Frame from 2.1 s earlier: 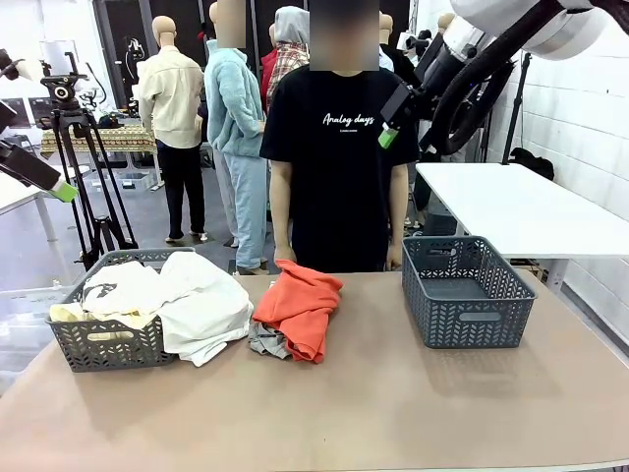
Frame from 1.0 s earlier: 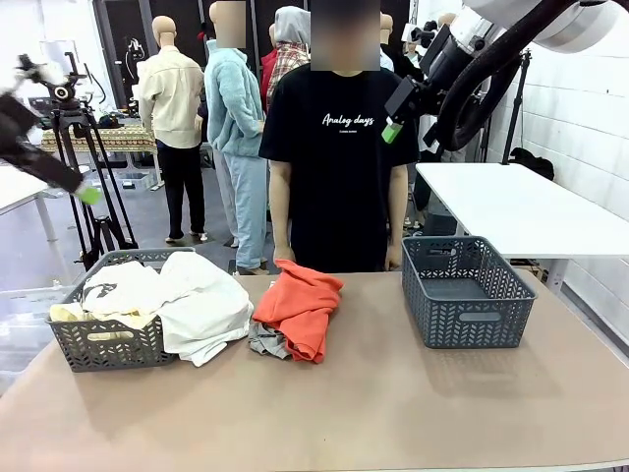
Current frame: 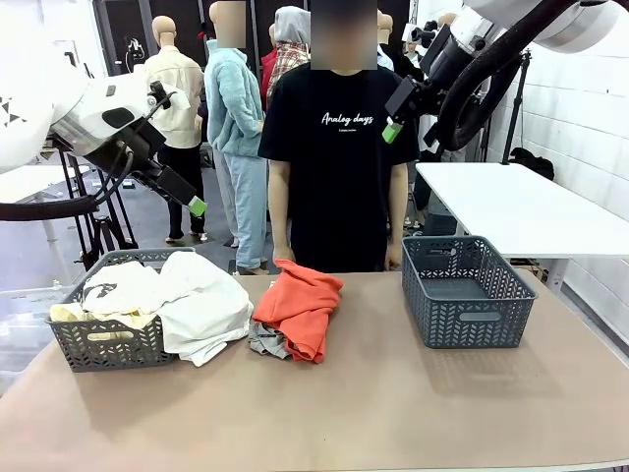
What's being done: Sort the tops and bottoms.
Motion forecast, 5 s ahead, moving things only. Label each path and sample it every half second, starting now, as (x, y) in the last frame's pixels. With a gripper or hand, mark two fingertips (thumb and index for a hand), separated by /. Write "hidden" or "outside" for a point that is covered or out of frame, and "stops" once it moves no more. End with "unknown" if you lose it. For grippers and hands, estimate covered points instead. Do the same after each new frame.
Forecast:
robot's left gripper: (201, 210)/(174, 196) (292, 261)/(266, 246) (316, 265)/(292, 250) (318, 265)/(295, 248) (316, 270)/(289, 251) (316, 279)/(283, 266) (305, 278)/(270, 270) (304, 281)/(268, 278) (306, 295)/(270, 292) (307, 299)/(276, 298) (298, 300)/(284, 299)

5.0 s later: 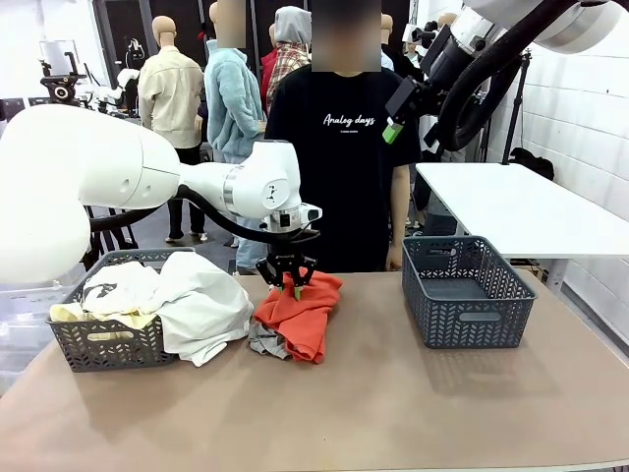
orange printed sweatshirt: (300, 310) (300, 309) (302, 308) (312, 298) (316, 274) (301, 245) (272, 198) (277, 206) (283, 184) stops
robot's left gripper: (298, 300)/(284, 299) (292, 298)/(290, 298) (293, 297)/(291, 297) (293, 237)/(290, 237) (286, 213)/(283, 213) (279, 194)/(277, 194) (257, 103)/(254, 103) (278, 95)/(276, 95) (277, 73)/(274, 73) stops

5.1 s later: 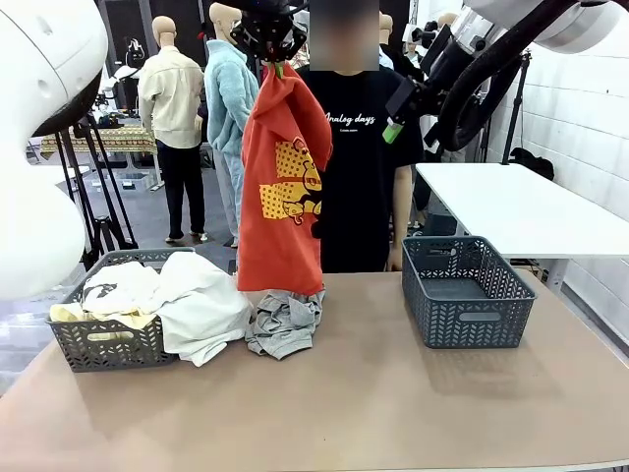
hand on the left: (295, 267)/(289, 274) (295, 267)/(289, 274) (295, 267)/(289, 274) (295, 267)/(289, 274) (293, 267)/(287, 274) (250, 260)/(243, 266) (207, 239)/(198, 244) (161, 196)/(152, 202) (142, 179)/(133, 192) (154, 191)/(143, 211) (154, 189)/(142, 207)
hand on the right: (388, 268)/(393, 272) (389, 268)/(394, 272) (390, 268)/(395, 272) (390, 268)/(395, 272) (391, 268)/(396, 272) (391, 268)/(396, 272) (392, 269)/(397, 273) (393, 269)/(398, 273) (399, 267)/(404, 271) (409, 263)/(415, 267) (412, 262)/(418, 267)

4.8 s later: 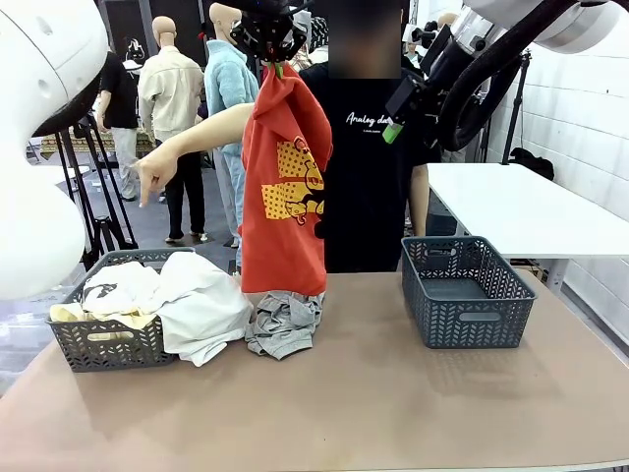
orange printed sweatshirt: (285, 186) (285, 186) (285, 186) (285, 186) (230, 142) (127, 139) (144, 144) (134, 163) (115, 188) (125, 213) (129, 218)
hand on the left: (154, 189)/(142, 206) (154, 188)/(142, 207) (153, 188)/(142, 208) (152, 188)/(142, 208) (148, 187)/(136, 207) (150, 185)/(138, 206) (178, 195)/(166, 212) (255, 234)/(247, 245) (286, 257)/(280, 264) (288, 268)/(281, 273) (289, 268)/(282, 273)
hand on the right: (413, 263)/(419, 267) (411, 262)/(417, 267) (409, 262)/(415, 267) (407, 262)/(413, 266) (401, 266)/(407, 271) (399, 268)/(405, 272) stops
robot's left gripper: (279, 75)/(276, 75) (279, 75)/(276, 75) (279, 75)/(276, 75) (278, 75)/(275, 74) (206, 1)/(203, 1) outside (133, 6)/(129, 5) (128, 16)/(124, 16) (79, 65)/(75, 64) (123, 126)/(119, 126) (125, 129)/(122, 129)

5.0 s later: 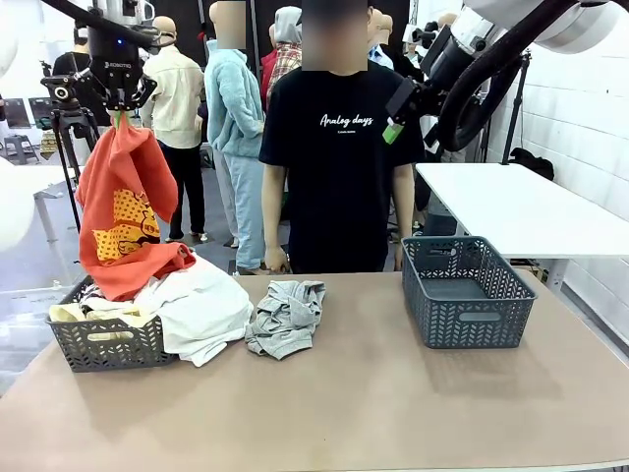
orange printed sweatshirt: (129, 218) (135, 244) (131, 261) (127, 266) stops
robot's left gripper: (125, 129)/(122, 129) (136, 192)/(133, 192) (122, 250)/(119, 251) (117, 286)/(115, 286) (112, 266)/(110, 268) (124, 257)/(104, 265) (126, 236)/(89, 252) stops

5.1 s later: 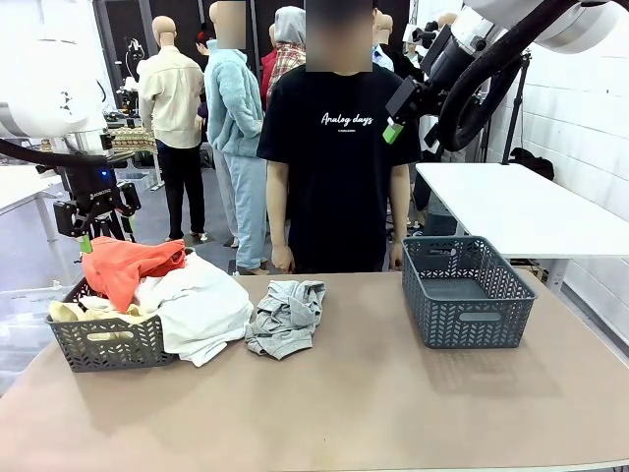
hand on the left: (294, 268)/(287, 273) (294, 268)/(287, 273) (293, 268)/(286, 273) (294, 259)/(289, 266) (301, 245)/(299, 253) (313, 228)/(316, 237) stops
hand on the right: (391, 267)/(397, 271) (389, 267)/(395, 271) (388, 267)/(393, 271) (380, 254)/(382, 260) (370, 237)/(367, 246) (358, 222)/(353, 231) stops
robot's left gripper: (128, 233)/(89, 251) (124, 180)/(77, 202) (96, 160)/(48, 188) (101, 157)/(54, 172) (75, 130)/(40, 133) stops
robot's right gripper: (426, 145)/(388, 140) (426, 145)/(388, 140) (426, 145)/(388, 140) (426, 145)/(388, 140) (426, 145)/(388, 140) (426, 145)/(388, 140) (426, 145)/(388, 140) (381, 161)/(349, 152) (355, 180)/(326, 172) (353, 184)/(322, 180) (312, 243)/(282, 249)

